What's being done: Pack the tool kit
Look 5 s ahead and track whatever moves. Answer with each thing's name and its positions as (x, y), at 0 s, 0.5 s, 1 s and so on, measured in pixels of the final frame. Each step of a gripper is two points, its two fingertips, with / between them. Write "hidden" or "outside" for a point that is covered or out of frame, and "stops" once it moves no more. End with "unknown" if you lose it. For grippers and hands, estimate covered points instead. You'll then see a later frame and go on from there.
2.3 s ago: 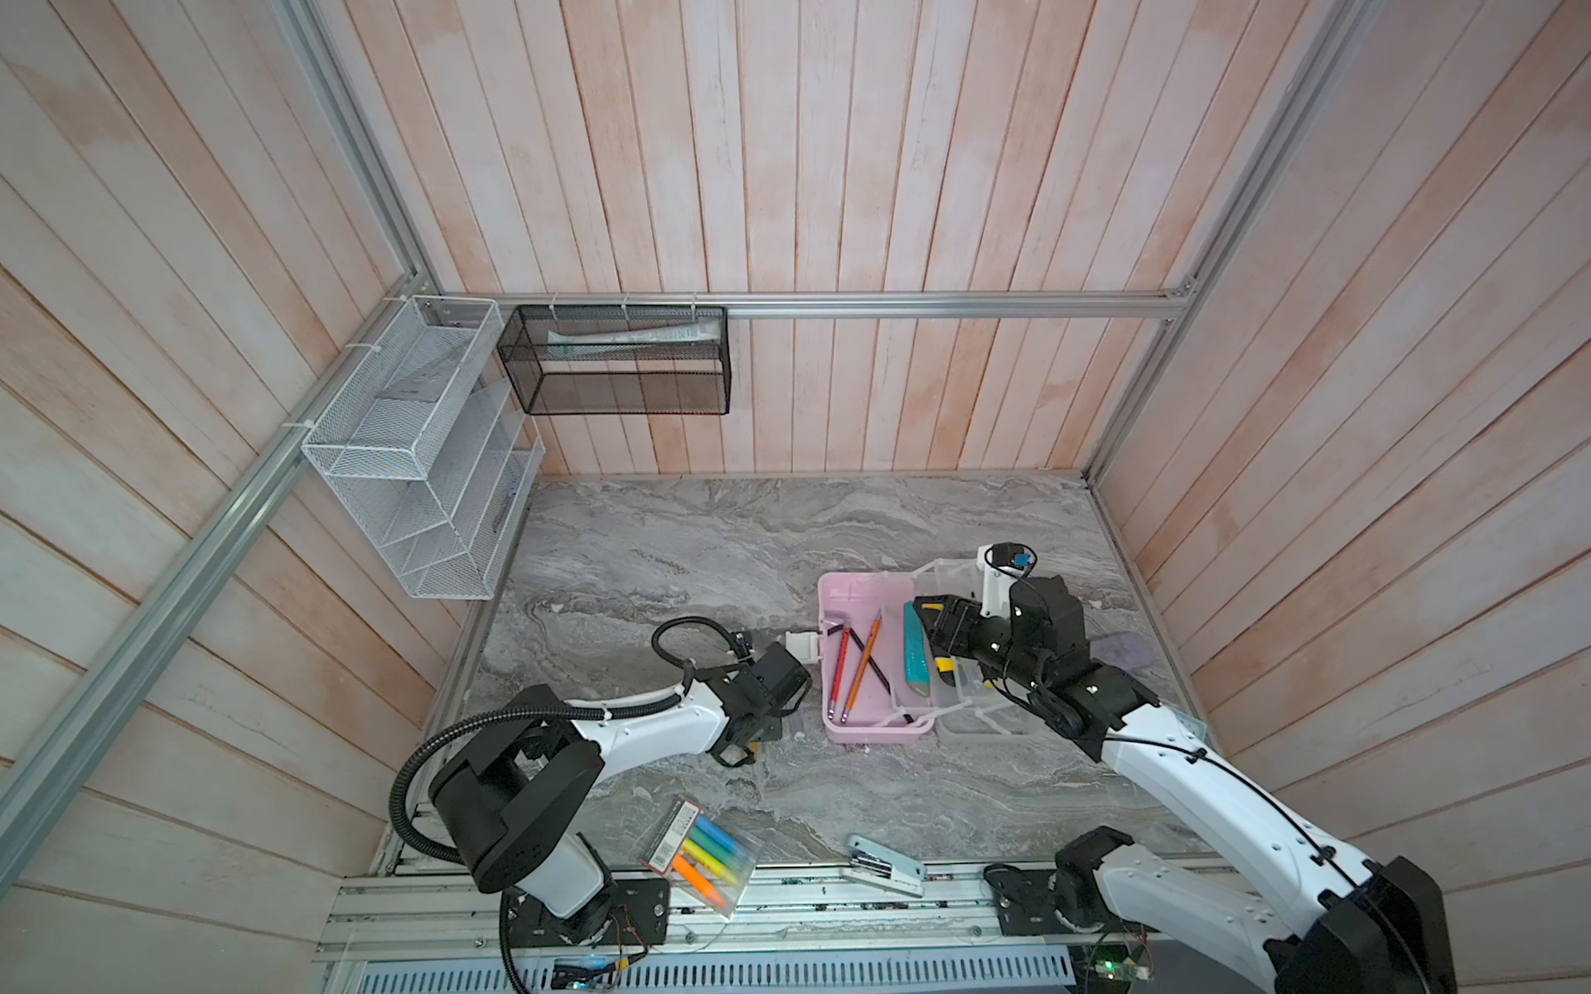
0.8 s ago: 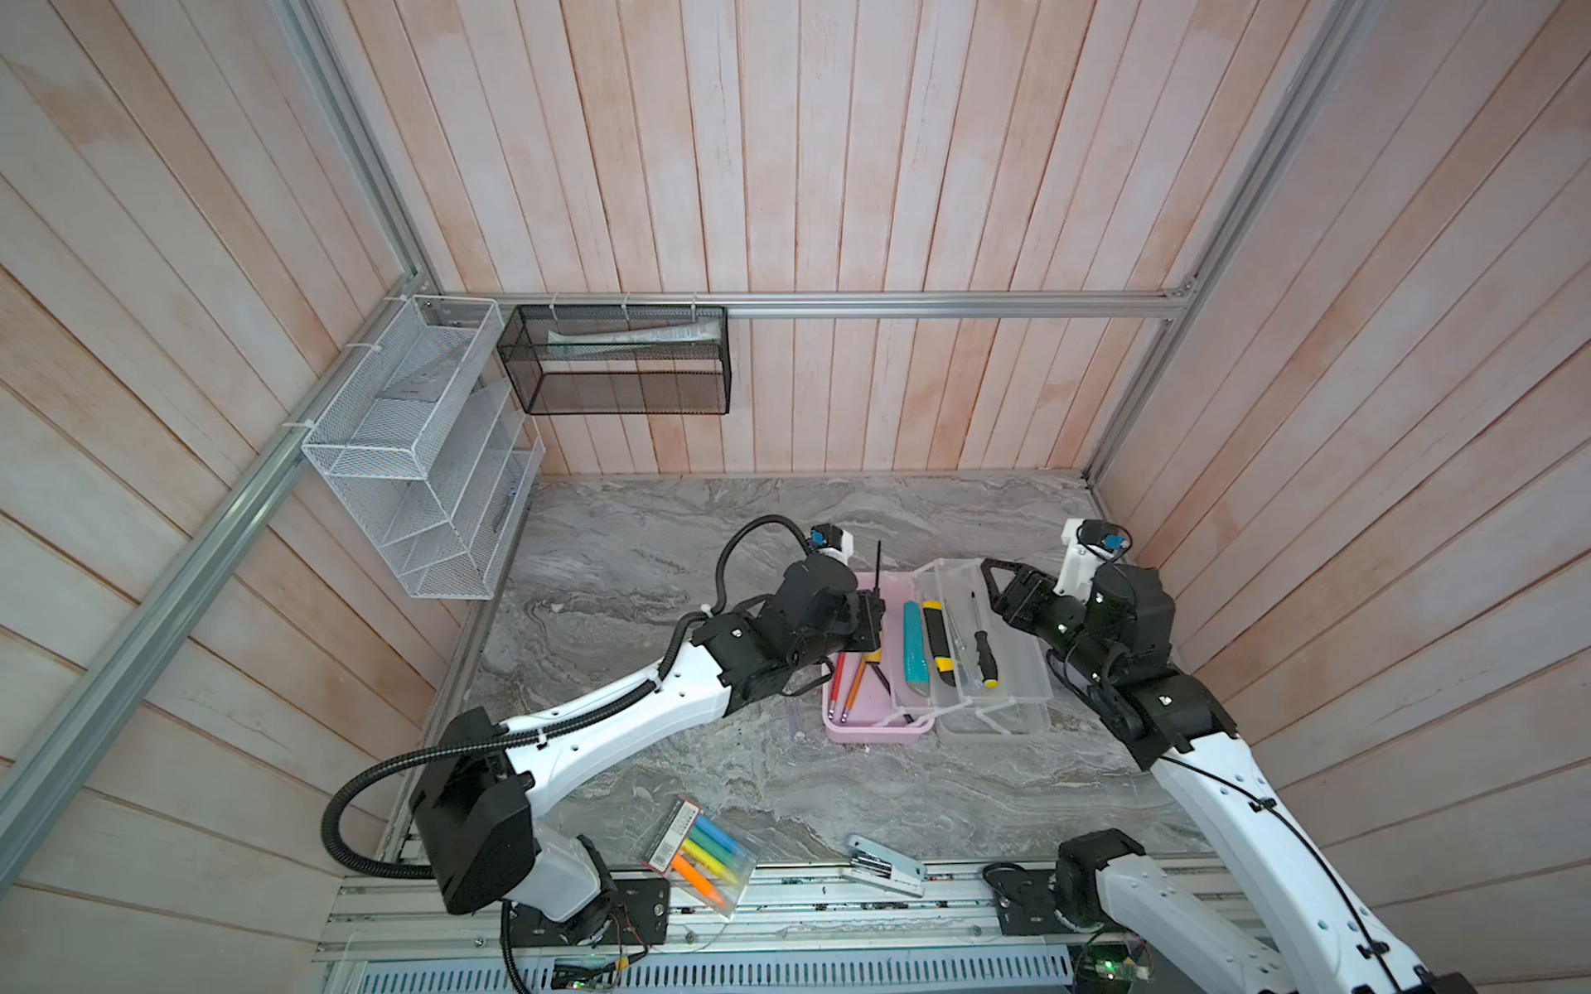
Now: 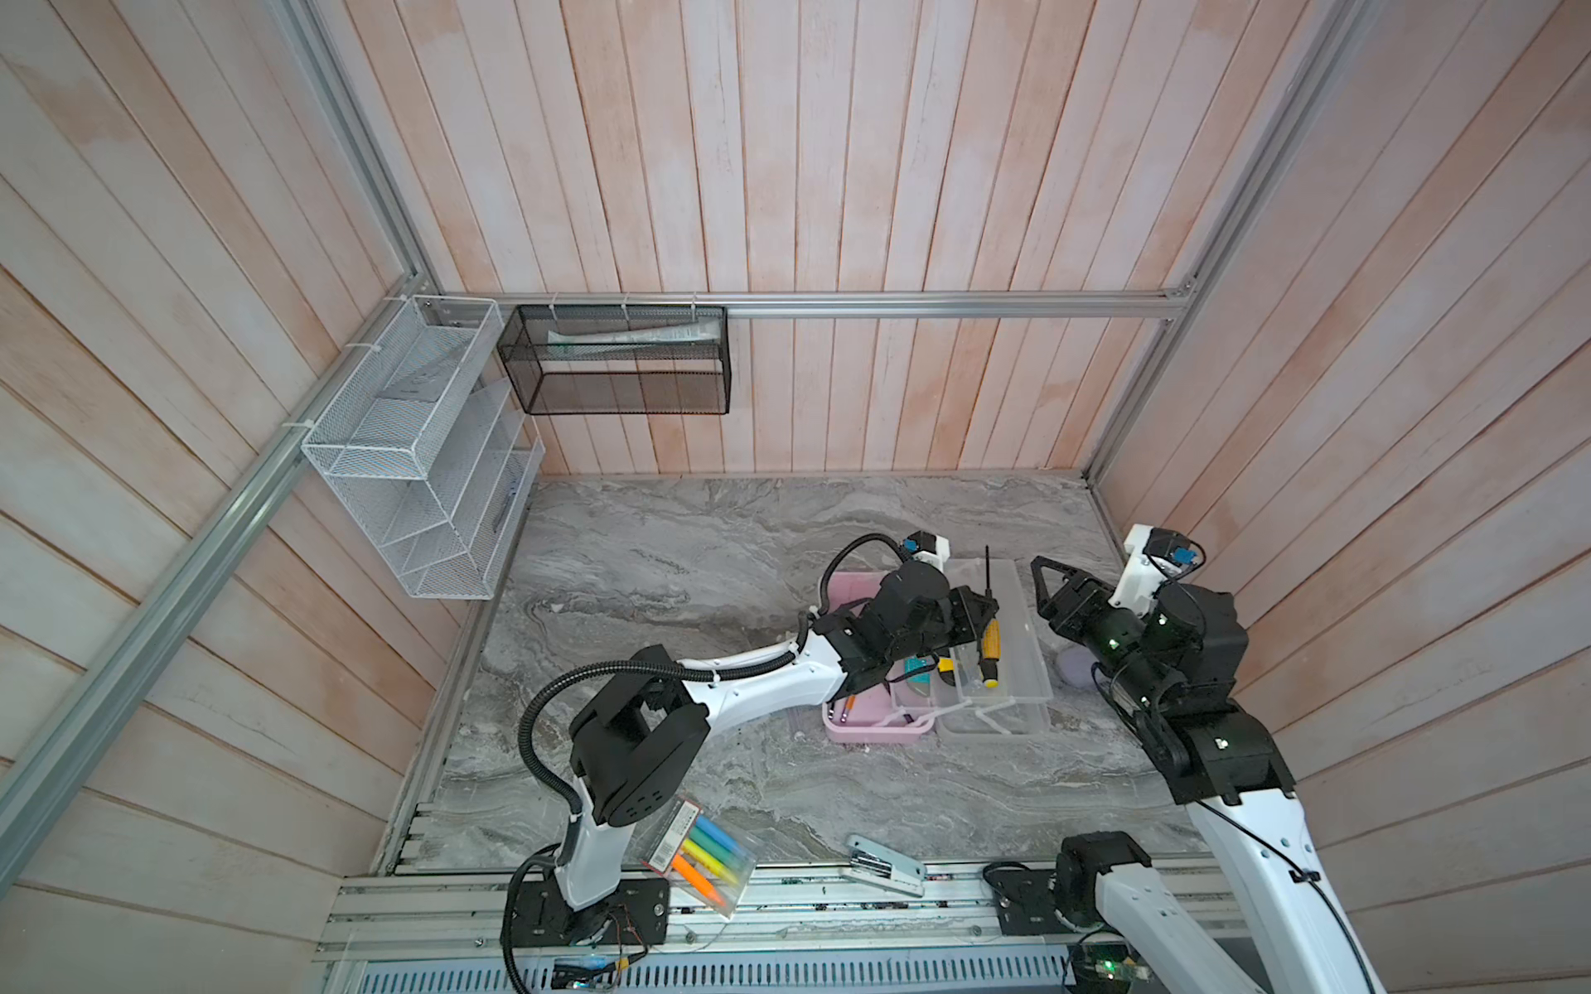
orange-handled screwdriver: (989, 611) (1007, 621) (1009, 624) (1022, 636) stops
left gripper: (992, 621)/(992, 604) (1009, 626)/(1009, 611) (1012, 629)/(1012, 611) (1005, 637)/(1012, 609) (941, 616)/(956, 586) (839, 666)/(839, 636) (821, 684)/(817, 659) (825, 695)/(819, 675) (826, 703)/(819, 689) (817, 700)/(811, 690) (808, 673)/(805, 664)
right gripper: (1034, 559)/(1044, 611) (1037, 562)/(1047, 614) (1042, 559)/(1049, 614) (1038, 559)/(1047, 614) (1014, 564)/(1025, 613) (965, 577)/(981, 624) stops

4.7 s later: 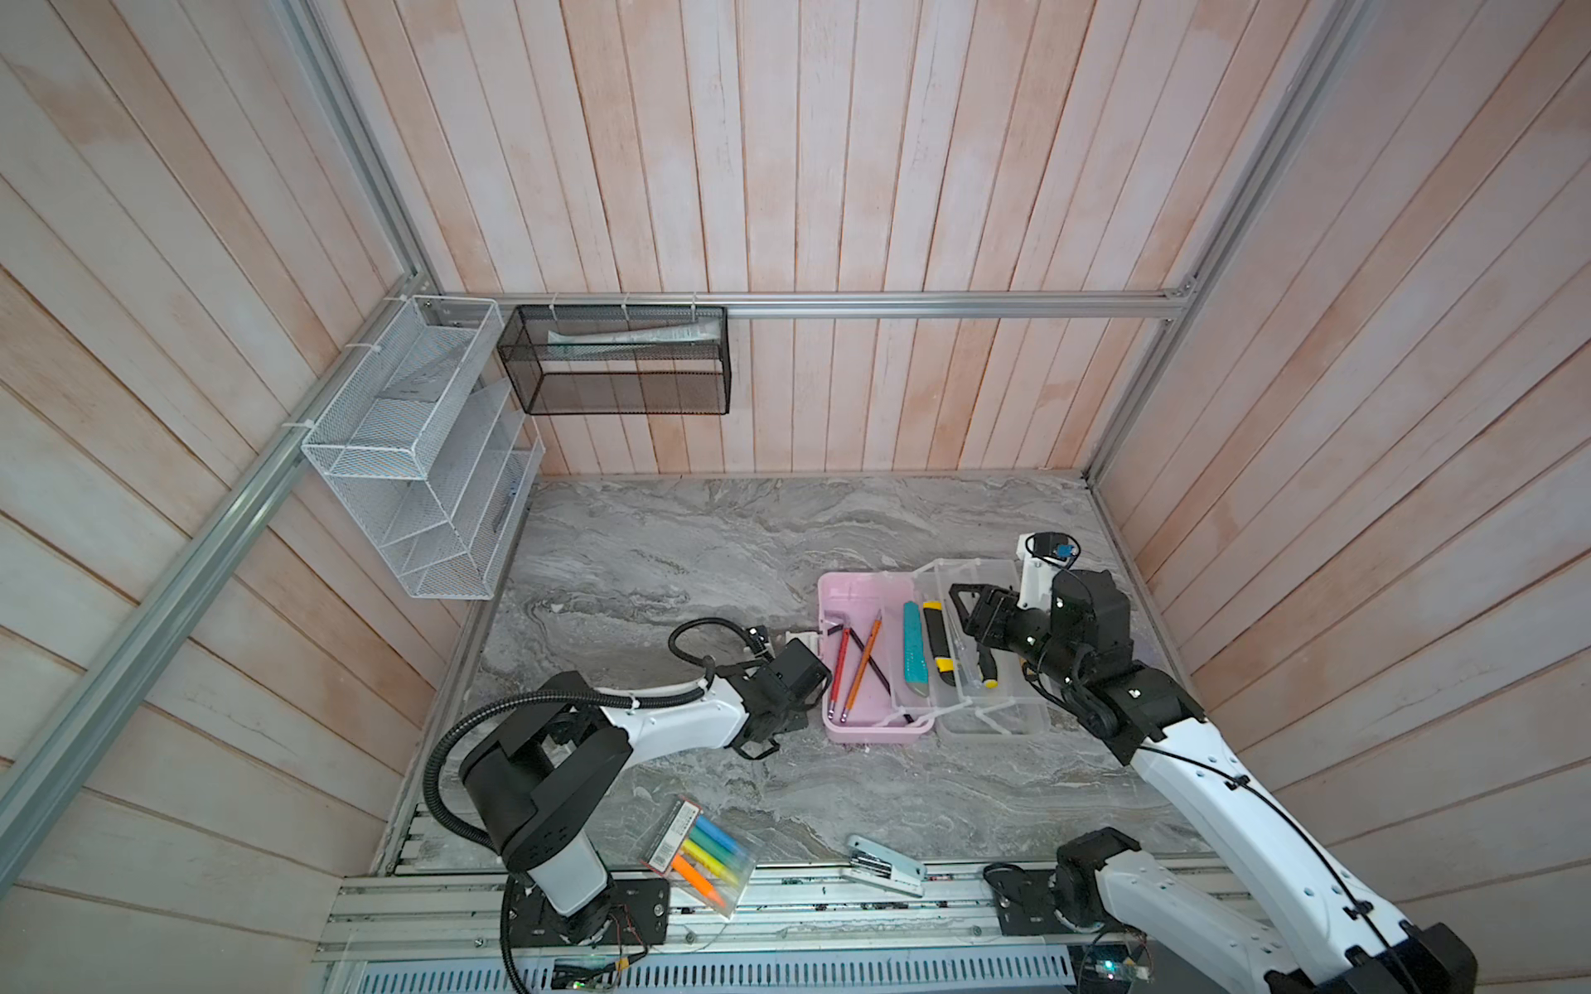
left gripper: (813, 698)/(808, 691) (805, 656)/(803, 646) (879, 644)/(877, 634) (953, 631)/(950, 621) (999, 626)/(996, 615) (1003, 630)/(999, 618) (1008, 634)/(1003, 620) (959, 609)/(952, 597) (891, 593)/(884, 584) (835, 596)/(828, 589) (840, 599)/(833, 591)
right gripper: (952, 586)/(970, 634) (960, 577)/(974, 624) (992, 576)/(1005, 624) (1025, 575)/(1036, 624) (1043, 577)/(1053, 626) (1040, 583)/(1050, 632) (1038, 589)/(1048, 639) (1035, 585)/(1045, 634) (1032, 576)/(1042, 621) (1029, 567)/(1039, 609) (1022, 564)/(1032, 604)

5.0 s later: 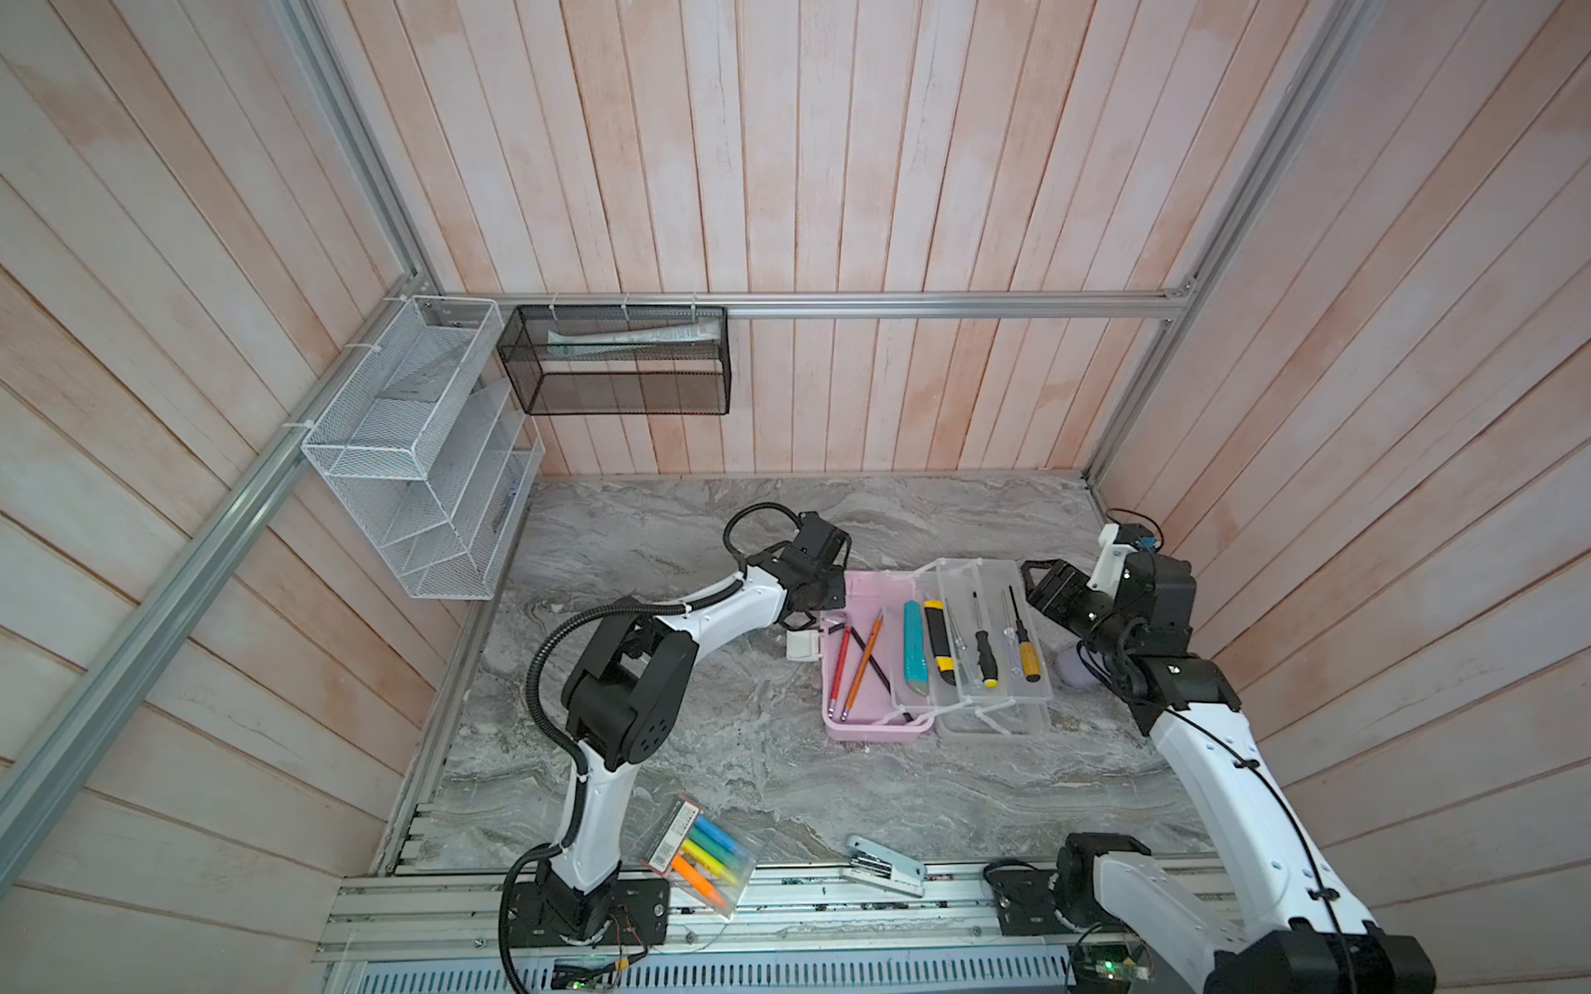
pink toolbox with clear lid: (930, 651) (892, 637) (869, 628) (865, 626) (865, 626) (863, 623) (854, 616) (835, 611) (828, 615) (828, 620) (825, 629)
orange-handled screwdriver: (1024, 639) (981, 618) (953, 606) (950, 604) (950, 604) (942, 599) (914, 591) (877, 588) hidden hidden hidden
small metal bit: (972, 596) (932, 581) (906, 571) (902, 569) (902, 569) (895, 564) (868, 558) (831, 562) hidden hidden hidden
left gripper: (840, 599)/(833, 591) (803, 591)/(795, 584) (779, 586)/(772, 579) (776, 586)/(768, 579) (776, 586)/(768, 579) (775, 586)/(767, 579) (774, 585)/(767, 578) (776, 582)/(768, 575) (776, 578)/(768, 569) (776, 573)/(768, 563) (760, 572)/(757, 560)
right gripper: (1022, 564)/(1032, 604) (1022, 575)/(1032, 612) (1008, 605)/(1018, 635) (972, 663)/(985, 683) (960, 676)/(972, 693) (967, 665)/(973, 686) (953, 646)/(952, 671) (892, 632)/(892, 663) (857, 618)/(863, 656) (839, 600)/(854, 646) (831, 602)/(851, 643)

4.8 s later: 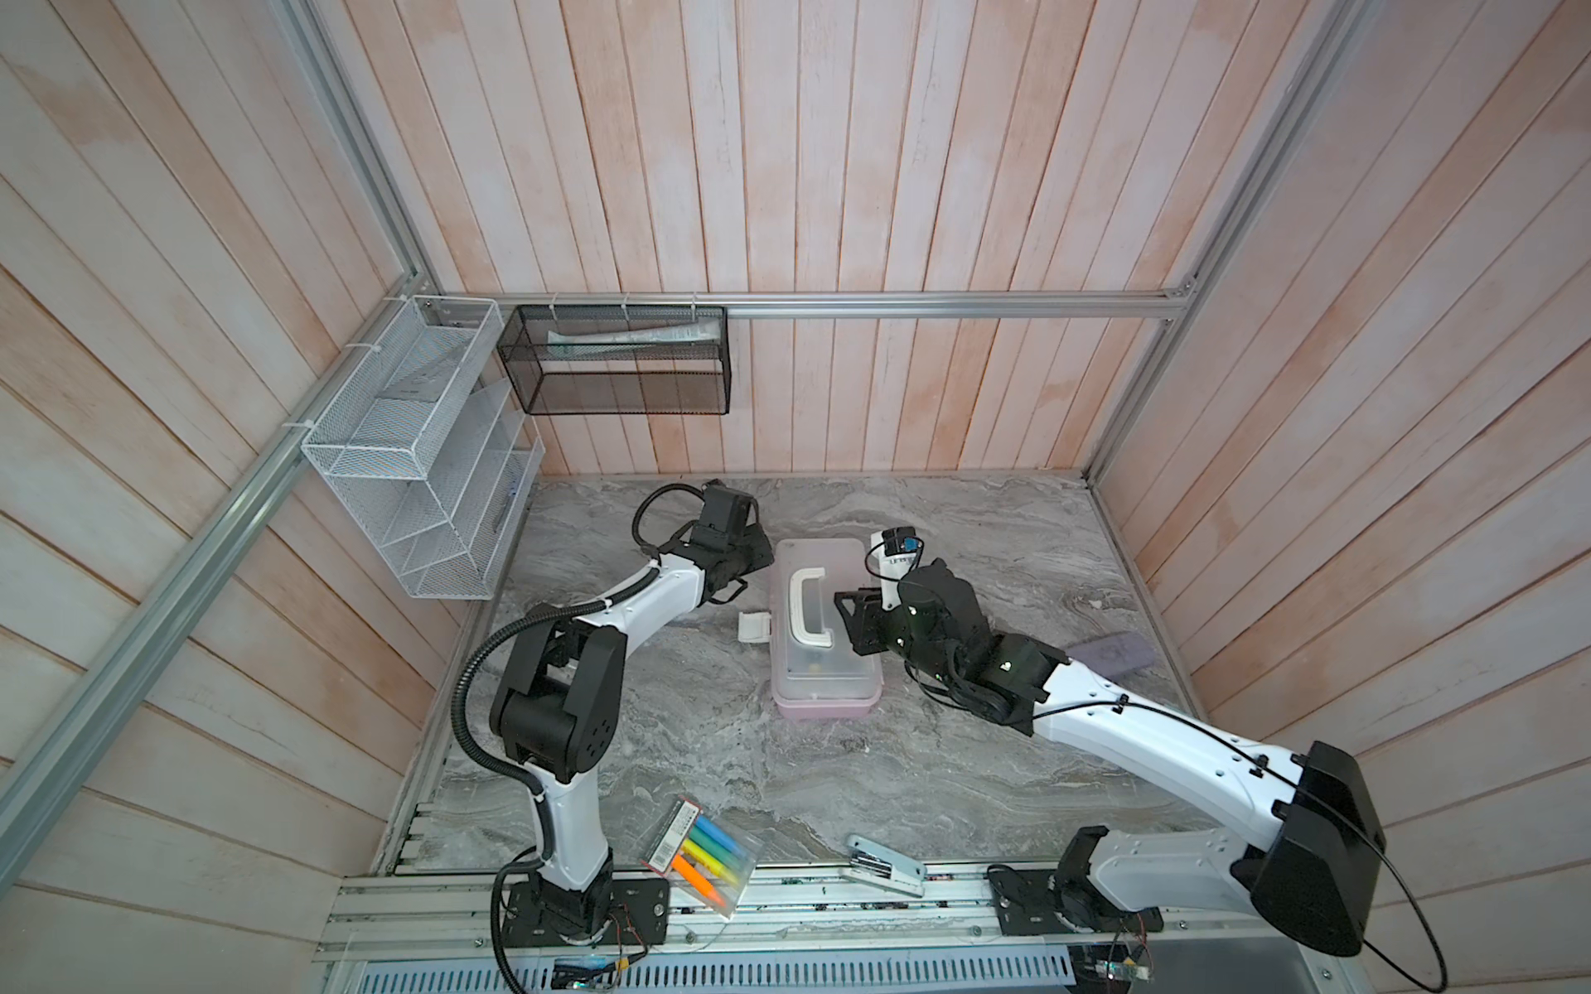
left gripper: (771, 562)/(766, 552) (743, 586)/(743, 572) (748, 601)/(748, 591) (752, 620)/(752, 613) (754, 630)/(754, 622) (751, 634)/(751, 626) (756, 629)/(756, 621) (761, 619)/(761, 611) (764, 624)/(764, 617) stops
right gripper: (833, 596)/(853, 644) (828, 611)/(848, 641) (818, 624)/(838, 646) stops

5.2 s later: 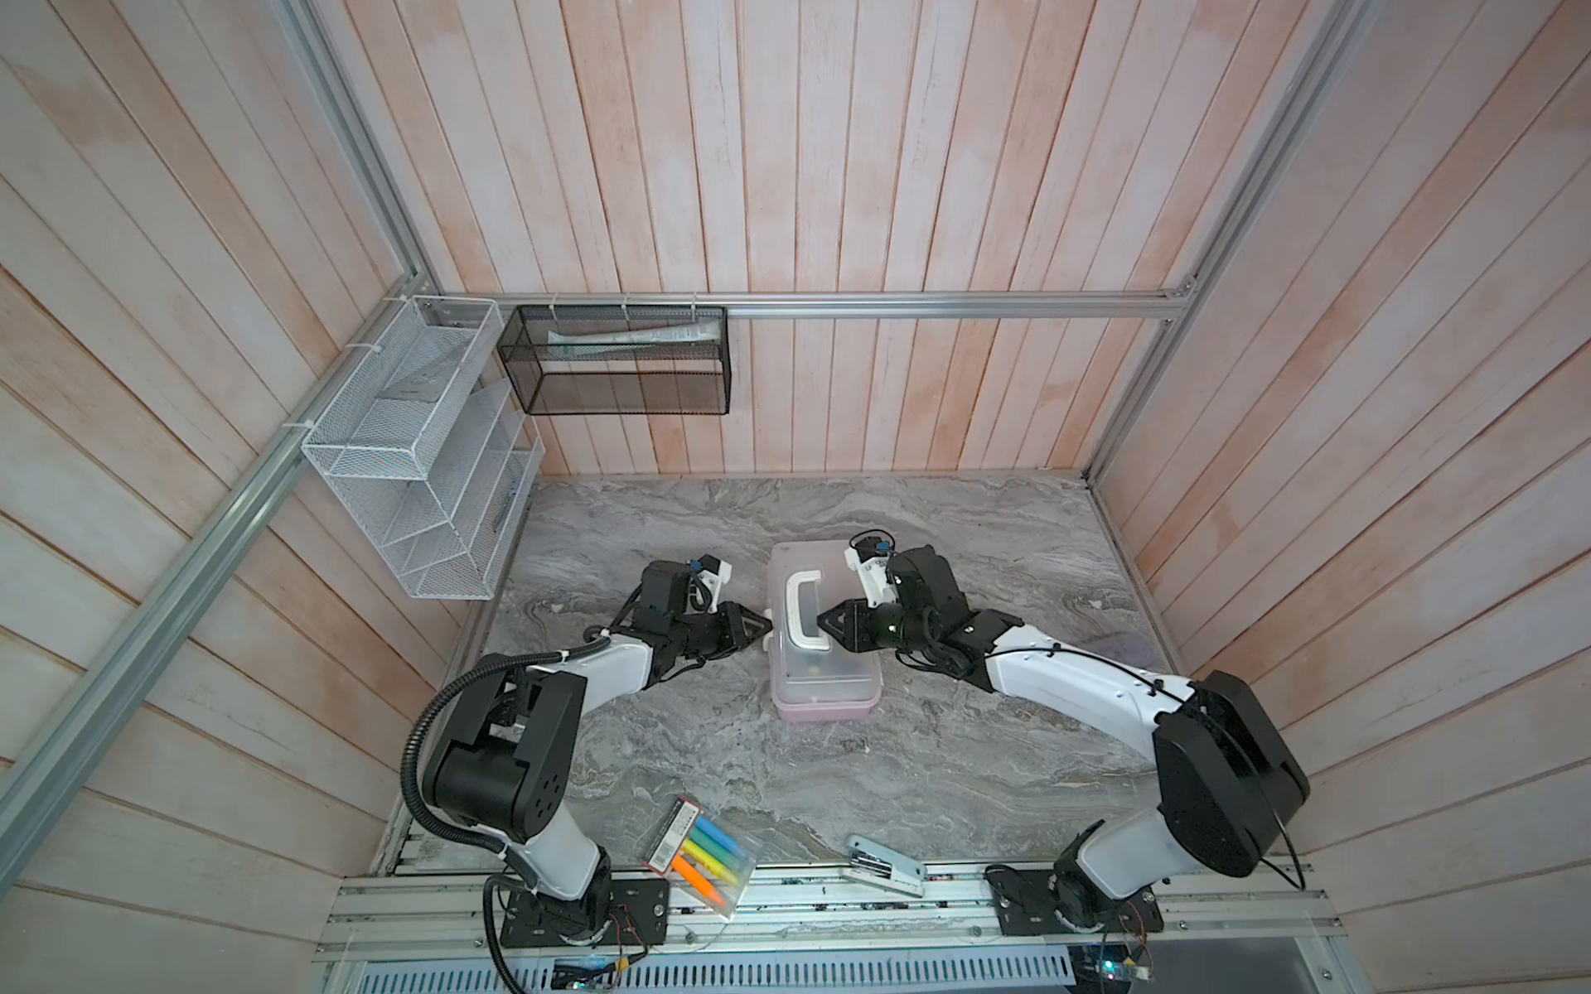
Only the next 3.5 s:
left gripper: (773, 629)/(773, 621) (783, 634)/(783, 626) (775, 584)/(754, 573) (733, 571)/(694, 564) (653, 600)/(604, 602) (622, 604)/(565, 609) (628, 598)/(571, 602) (634, 594)/(577, 596)
right gripper: (815, 619)/(835, 641) (810, 629)/(830, 649) (826, 599)/(854, 627) (893, 577)/(909, 616) (991, 578)/(980, 626) (1012, 592)/(995, 637) (1020, 595)/(1003, 639) (1027, 596)/(1009, 641)

